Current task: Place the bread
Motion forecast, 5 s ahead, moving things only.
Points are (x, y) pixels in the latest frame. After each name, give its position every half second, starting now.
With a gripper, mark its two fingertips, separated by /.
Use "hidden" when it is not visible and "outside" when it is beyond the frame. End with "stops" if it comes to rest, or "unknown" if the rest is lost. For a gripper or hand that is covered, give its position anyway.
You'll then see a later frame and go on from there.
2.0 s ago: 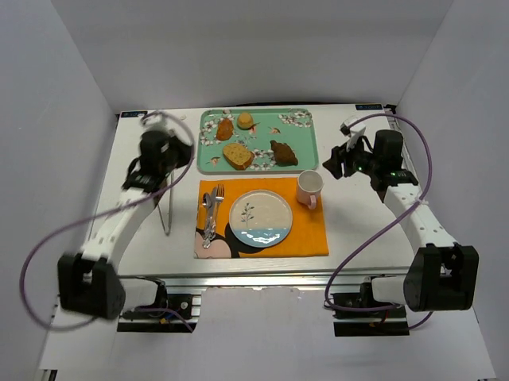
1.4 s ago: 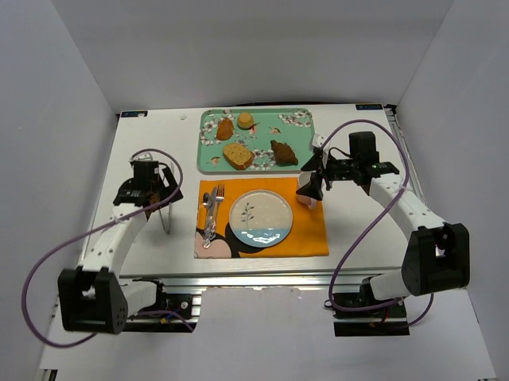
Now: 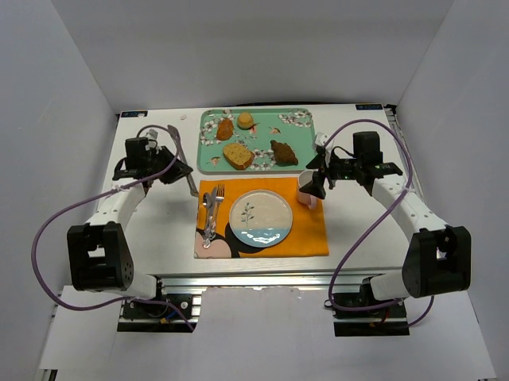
metal tongs: (182, 160) (198, 163) (213, 165) (219, 169) (217, 165) (214, 168) (217, 169) (218, 168) (217, 165) (217, 167) (223, 190)
slice of bread: (238, 156) (238, 156) (238, 156) (238, 156) (238, 156) (238, 156) (238, 156) (240, 156) (241, 153) (246, 148) (258, 172)
robot's left gripper: (190, 171)/(191, 170) (215, 169)/(218, 164) (214, 174)/(218, 169) (215, 178)/(220, 173) (214, 174)/(219, 169) (211, 177)/(216, 171) (213, 178)/(219, 172) (214, 176)/(220, 170) (218, 174)/(220, 172) (217, 162)/(219, 160) (223, 202)/(224, 199)

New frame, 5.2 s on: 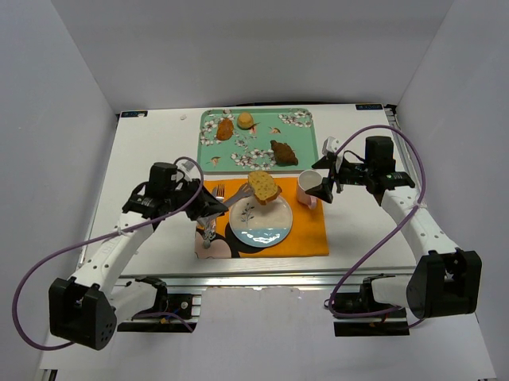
metal tongs: (227, 203) (230, 214) (232, 214) (238, 191) (250, 161) (256, 157) (261, 158) (263, 159) (265, 160) (256, 168) (240, 185)
slice of bread: (264, 187) (268, 201) (271, 206) stops
dark brown croissant: (284, 153) (284, 153) (284, 153) (284, 153) (284, 153) (284, 153) (284, 153) (284, 153) (286, 153) (280, 158) (268, 169)
robot's left gripper: (225, 211)/(227, 209) (232, 222)/(235, 220) (228, 225)/(235, 219) (229, 204)/(235, 199) (245, 174)/(252, 168) (248, 169)/(256, 163) (253, 171)/(261, 165) (255, 172)/(263, 166) (259, 170)/(264, 166) (258, 166)/(263, 163) (235, 194)/(240, 191)

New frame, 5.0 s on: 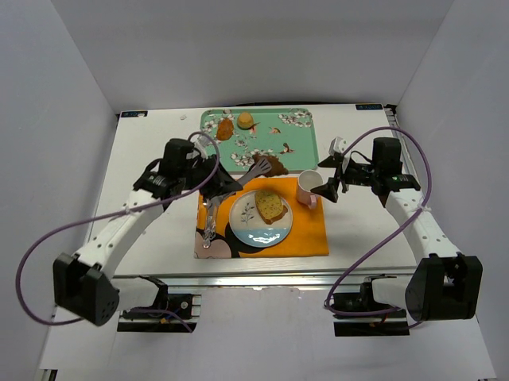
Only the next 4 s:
metal tongs: (241, 182) (226, 218) (223, 229) (225, 231) (224, 228) (219, 216) (197, 184) (174, 180) (171, 181)
dark brown croissant: (270, 166) (254, 206) (251, 219) (250, 223) stops
robot's left gripper: (237, 191)/(242, 187) (218, 229)/(223, 226) (215, 242)/(221, 238) (215, 242)/(223, 238) (212, 237)/(223, 232) (207, 228)/(219, 223) (198, 189)/(198, 189) (167, 187)/(169, 187) (159, 195)/(178, 193)
robot's right gripper: (310, 189)/(318, 165) (310, 193)/(317, 168) (309, 193)/(316, 169) (309, 193)/(316, 169) (309, 194)/(315, 170) (309, 195)/(315, 170) (309, 195)/(315, 170) (311, 185)/(319, 162) (318, 166)/(338, 154)

